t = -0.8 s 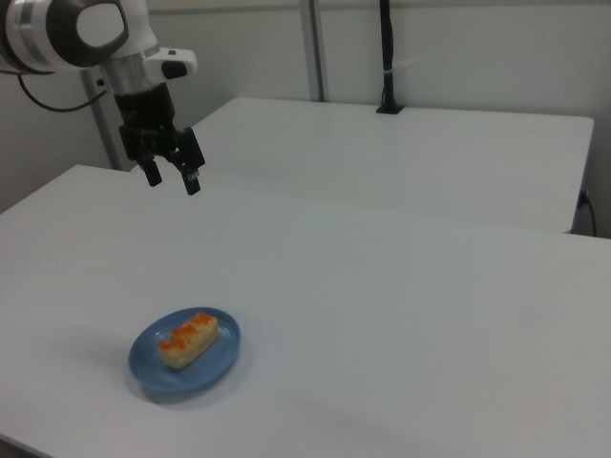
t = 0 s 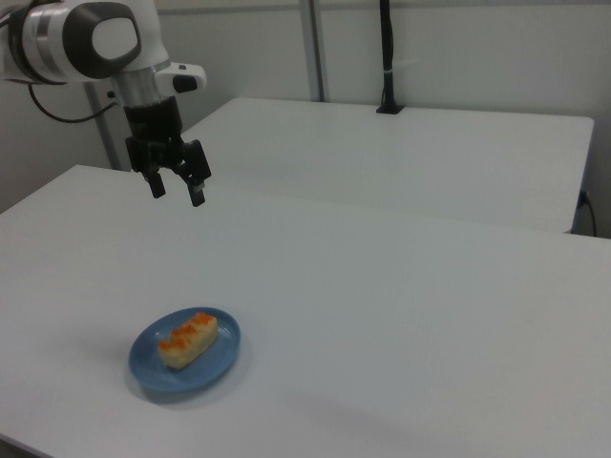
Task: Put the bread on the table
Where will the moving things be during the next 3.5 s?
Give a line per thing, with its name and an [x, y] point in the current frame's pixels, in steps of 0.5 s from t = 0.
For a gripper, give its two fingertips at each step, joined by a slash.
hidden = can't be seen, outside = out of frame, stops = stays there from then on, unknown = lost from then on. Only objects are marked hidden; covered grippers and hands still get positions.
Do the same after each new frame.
bread with orange topping: [188, 340] [188, 340] [188, 340] [190, 341] [201, 326] [223, 284] [246, 263] [261, 268]
gripper: [198, 205]/[162, 198] [201, 252]/[165, 244] [205, 326]/[168, 316] [203, 344]/[176, 336] [194, 343]/[184, 340] [214, 273]/[204, 271] [253, 267]/[242, 264] [273, 260]/[245, 255]

